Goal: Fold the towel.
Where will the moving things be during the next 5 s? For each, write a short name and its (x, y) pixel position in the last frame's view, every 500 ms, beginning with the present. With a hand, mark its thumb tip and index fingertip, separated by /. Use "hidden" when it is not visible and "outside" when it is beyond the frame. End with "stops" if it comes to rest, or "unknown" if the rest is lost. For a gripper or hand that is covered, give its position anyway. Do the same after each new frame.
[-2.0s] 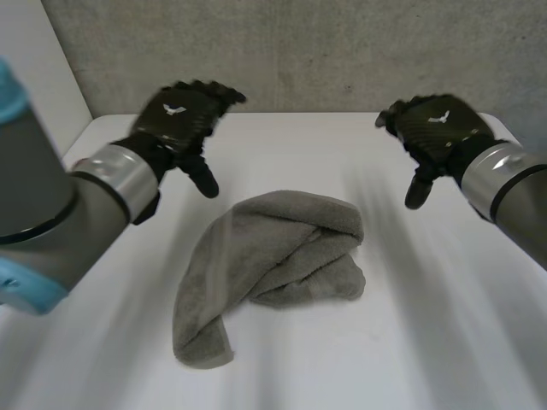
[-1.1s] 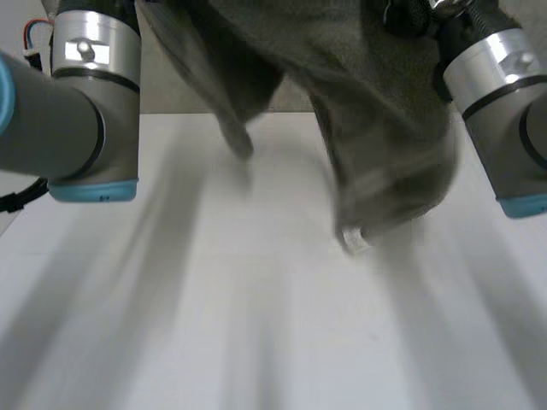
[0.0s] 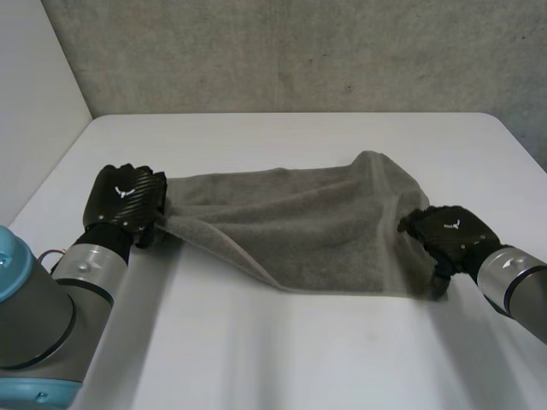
gray towel: (309, 229) (309, 231) (309, 231) (309, 231) (309, 231) (309, 230) (301, 227) (293, 234) (295, 258) (297, 207) (276, 64)
left robot hand: (150, 237)/(162, 209) (146, 239)/(157, 212) (147, 241)/(158, 214) (148, 243)/(159, 215) (148, 244)/(159, 216) (149, 244)/(160, 217) (148, 244)/(159, 217) (146, 256)/(158, 231) (145, 284)/(159, 266) (155, 261)/(168, 241) outside
right robot hand: (436, 296)/(399, 229) (437, 305)/(401, 246) (428, 289)/(406, 240) (426, 292)/(403, 240) (426, 299)/(398, 243) (422, 290)/(396, 236) (419, 263)/(399, 224) (437, 251)/(416, 226) (475, 272)/(444, 248) (463, 245)/(444, 221) outside

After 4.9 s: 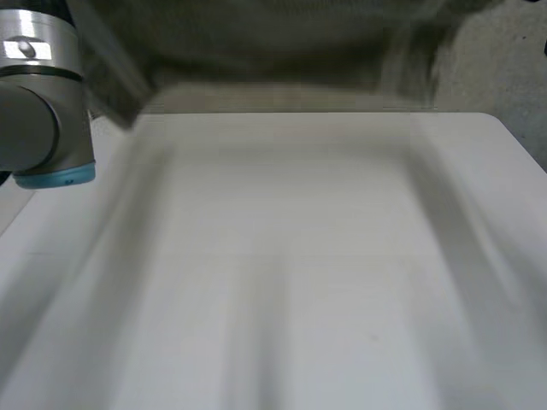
gray towel: (273, 26) (284, 190) (284, 233) (285, 235) (286, 237) (287, 235) (292, 247) (299, 249) (301, 243) stops
left robot hand: outside (139, 229)/(150, 208) (140, 299)/(157, 276) (130, 280)/(151, 256) (121, 260)/(145, 235) (102, 250)/(124, 226) (78, 258)/(97, 239) (104, 213)/(117, 198) (139, 186)/(149, 170) (141, 186)/(150, 121) (141, 217)/(153, 137)
right robot hand: outside (437, 208)/(421, 183) (453, 251)/(435, 224) (455, 261)/(436, 233) (457, 271)/(436, 242) (464, 267)/(444, 240) (490, 275)/(463, 249) (479, 245)/(457, 222) (469, 236)/(455, 211) (490, 211)/(473, 152) (482, 258)/(463, 205)

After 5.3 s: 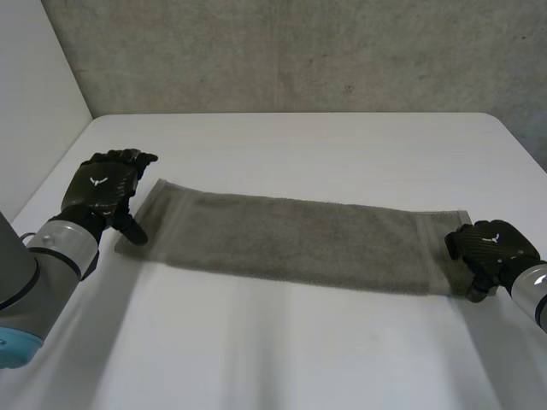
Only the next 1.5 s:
gray towel: (303, 243) (356, 244) (319, 244) (312, 253)
left robot hand: (143, 241)/(156, 158) (141, 242)/(155, 159) (144, 242)/(157, 157) (199, 241)/(223, 155)
right robot hand: (473, 298)/(453, 255) (541, 259)/(523, 225) (268, 245)/(242, 214) (350, 257)/(303, 186)

